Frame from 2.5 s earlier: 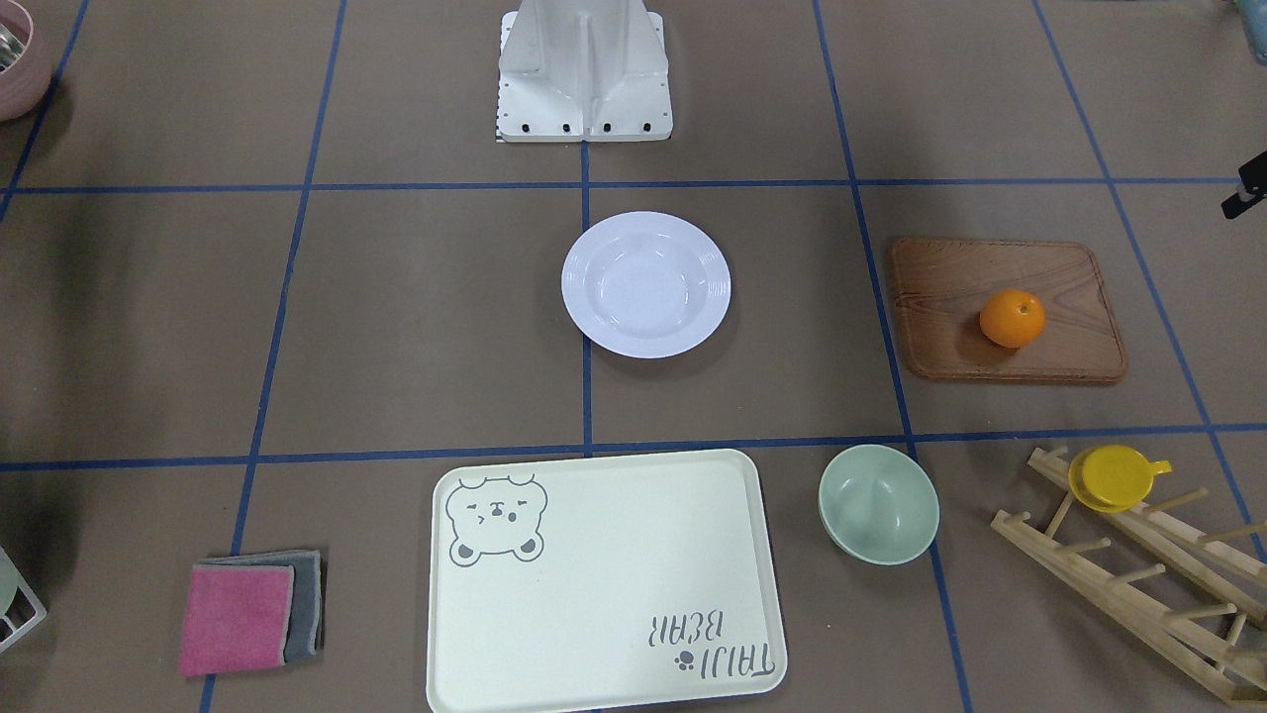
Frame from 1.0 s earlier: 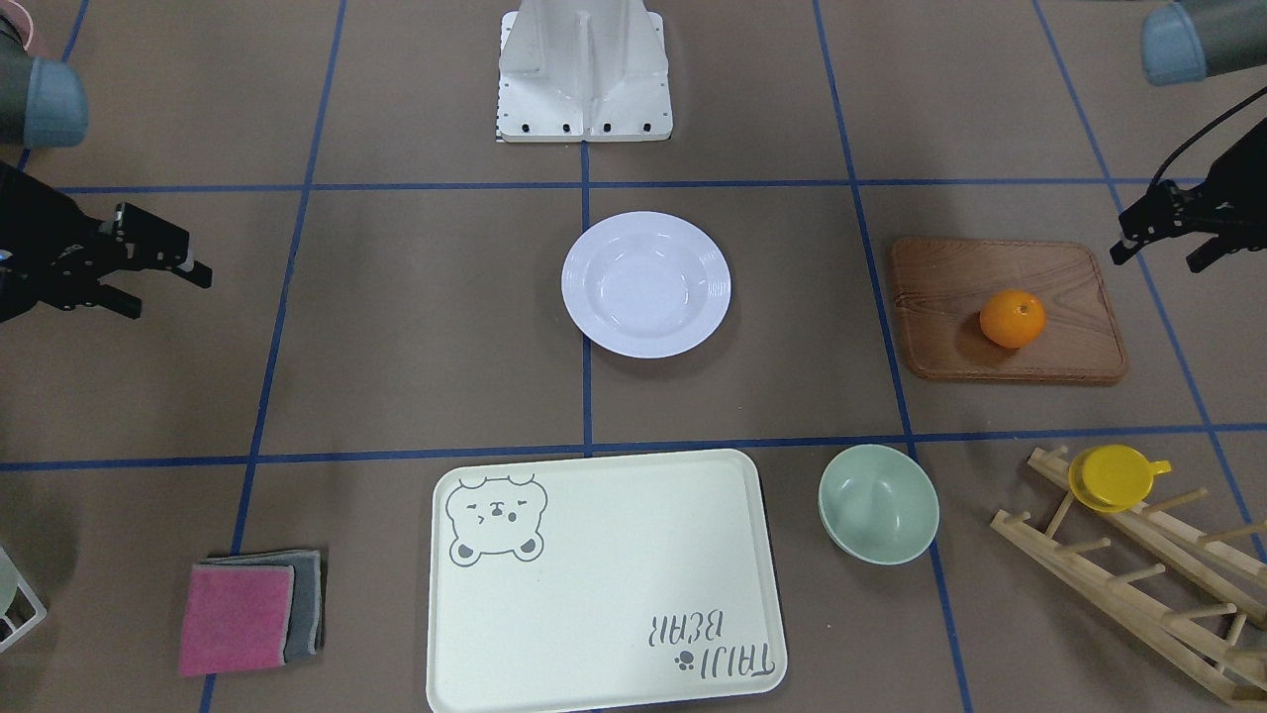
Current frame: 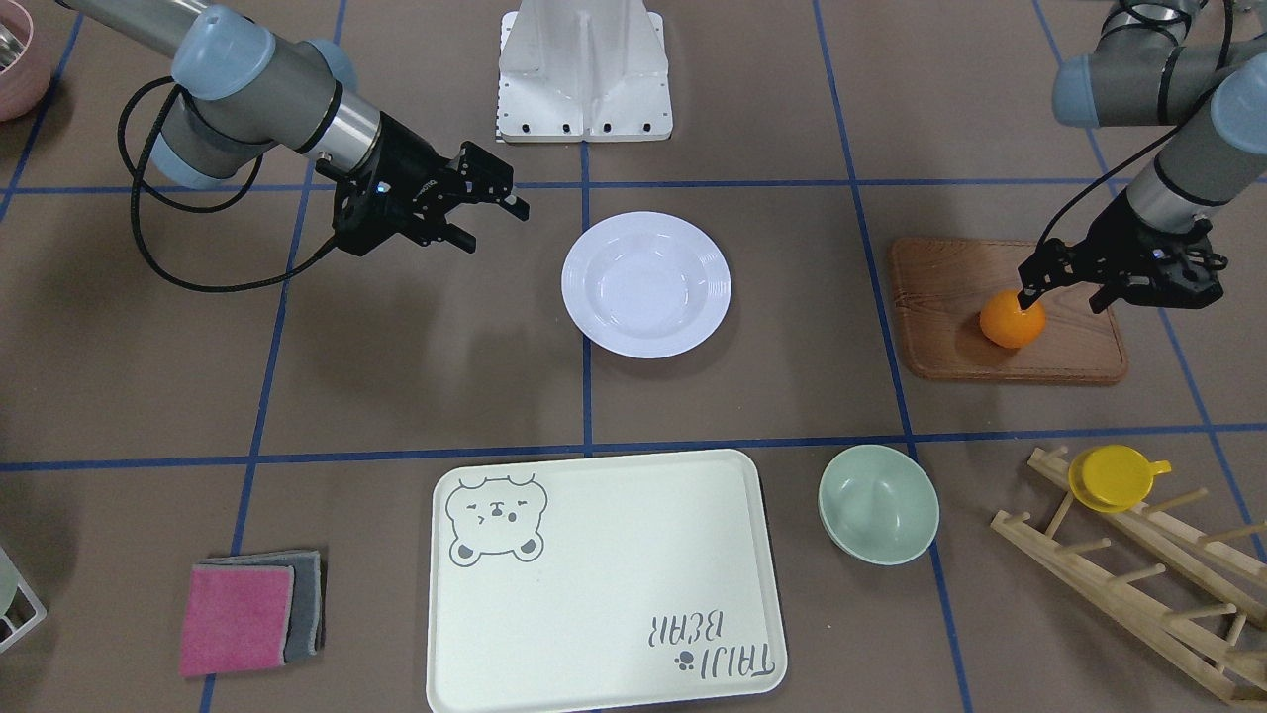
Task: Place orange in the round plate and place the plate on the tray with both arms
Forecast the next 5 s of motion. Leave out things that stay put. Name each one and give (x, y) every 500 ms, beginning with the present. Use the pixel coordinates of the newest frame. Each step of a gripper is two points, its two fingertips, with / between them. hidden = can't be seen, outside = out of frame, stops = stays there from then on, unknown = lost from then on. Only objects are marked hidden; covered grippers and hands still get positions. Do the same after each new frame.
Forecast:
orange: (1012, 319) (1012, 319) (1012, 319) (1006, 319) (949, 311) (846, 297) (743, 282) (687, 262) (657, 271) (634, 288) (628, 296)
robot's left gripper: (1090, 308)/(1023, 303) (1059, 329)/(996, 327) (1042, 326)/(980, 325) (1031, 324)/(975, 323) (1005, 325)/(953, 323) (890, 309)/(833, 313) (771, 282)/(714, 288) (710, 263)/(653, 269) (705, 254)/(638, 260) (708, 248)/(639, 252) (724, 248)/(654, 252)
robot's right gripper: (524, 216)/(476, 246) (539, 207)/(491, 239) (542, 205)/(495, 237) (543, 207)/(495, 238) (549, 222)/(503, 254) (564, 249)/(522, 280) (570, 258)/(531, 289) (585, 261)/(548, 290) (587, 262)/(550, 289) (600, 259)/(565, 284) (611, 257)/(580, 279)

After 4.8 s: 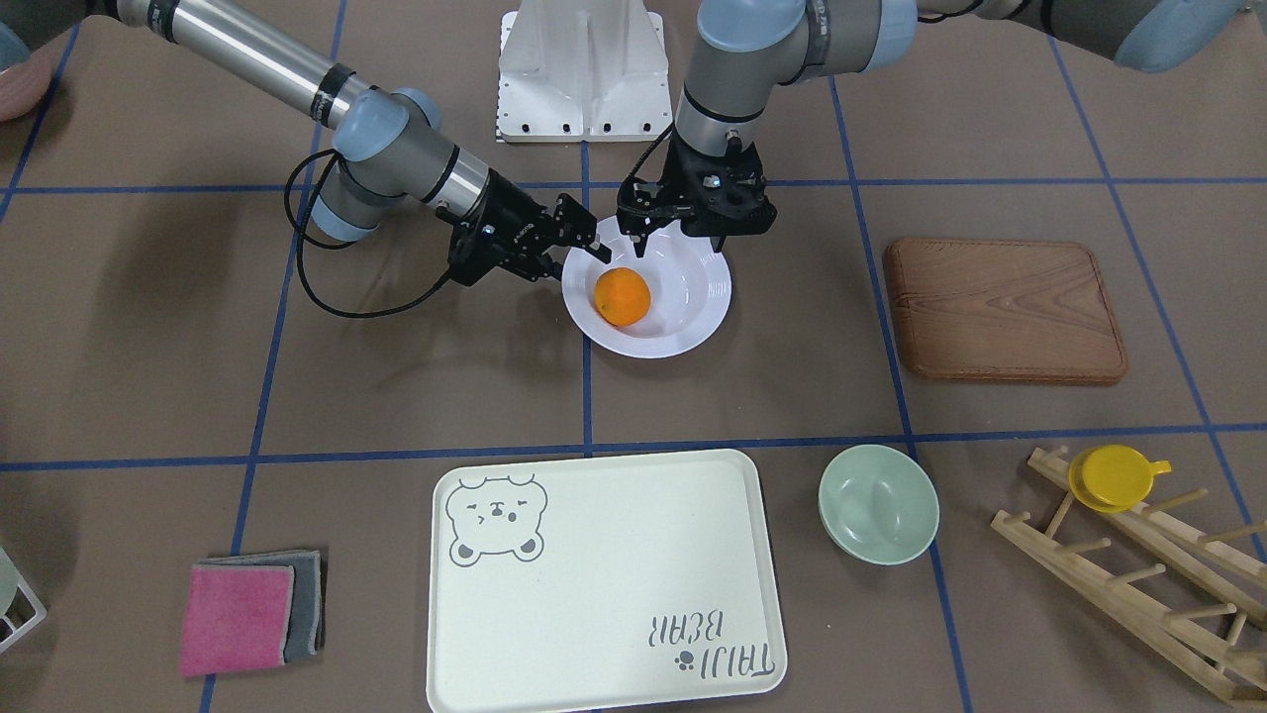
orange: (622, 297) (635, 295) (665, 274) (695, 259) (701, 325) (693, 397) (662, 477) (633, 552) (629, 548) stops
white round plate: (645, 283) (657, 283) (667, 279) (675, 280) (679, 324) (669, 380) (639, 459) (610, 533) stops
robot's left gripper: (713, 249)/(643, 252) (733, 249)/(663, 251) (739, 252)/(668, 254) (760, 254)/(688, 254) (867, 272)/(790, 265) (983, 295)/(900, 281) (1026, 307)/(941, 293) (1033, 310)/(947, 296) (1037, 311)/(951, 297) (1044, 312)/(958, 299) (1078, 309)/(992, 296)
robot's right gripper: (608, 257)/(573, 282) (612, 255)/(585, 276) (608, 259)/(602, 265) (613, 257)/(611, 258) (614, 267)/(613, 269) (596, 357)/(595, 358) (576, 451)/(574, 451) (567, 467)/(564, 466) (568, 466)/(558, 464) (559, 449)/(501, 443) (464, 428)/(382, 430)

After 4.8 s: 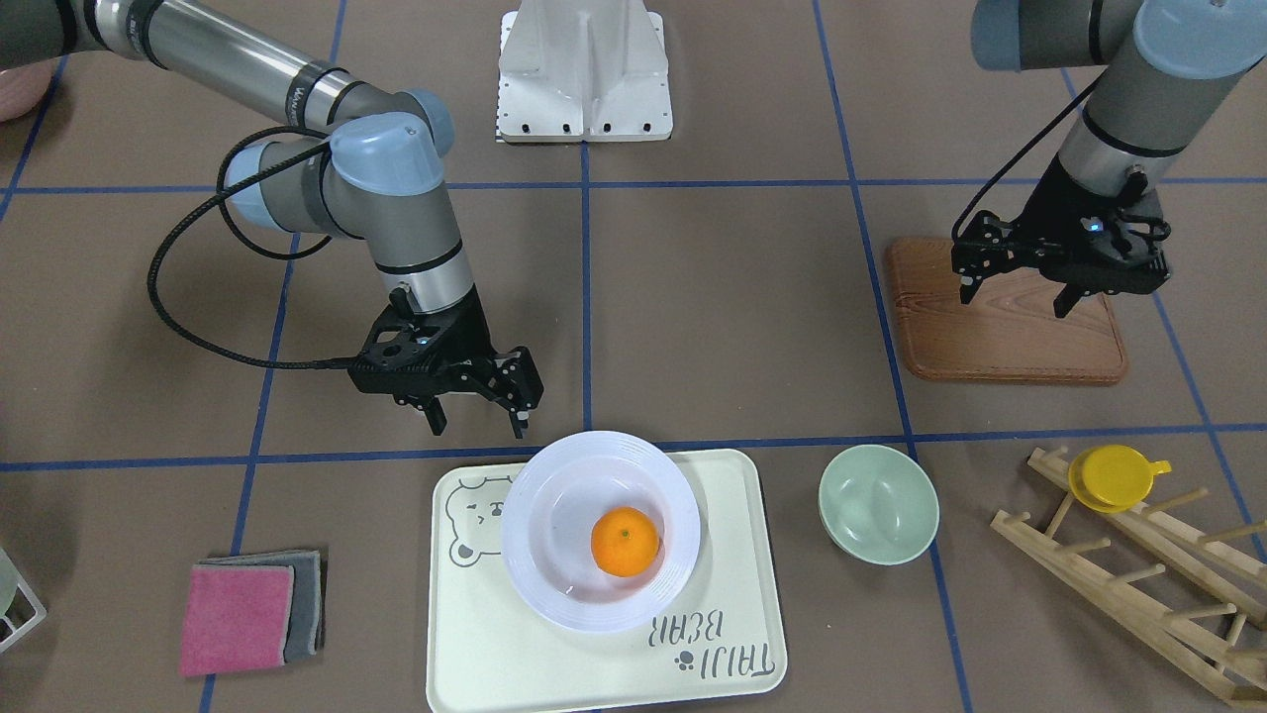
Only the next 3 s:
robot's left gripper: (1053, 312)/(966, 299) (1131, 298)/(1044, 284) (1265, 279)/(1180, 266) outside/(1240, 283) outside/(1246, 291) outside/(1242, 287) outside/(1237, 282)
robot's right gripper: (524, 434)/(449, 432) (353, 437)/(260, 446) (99, 424)/outside outside outside outside outside

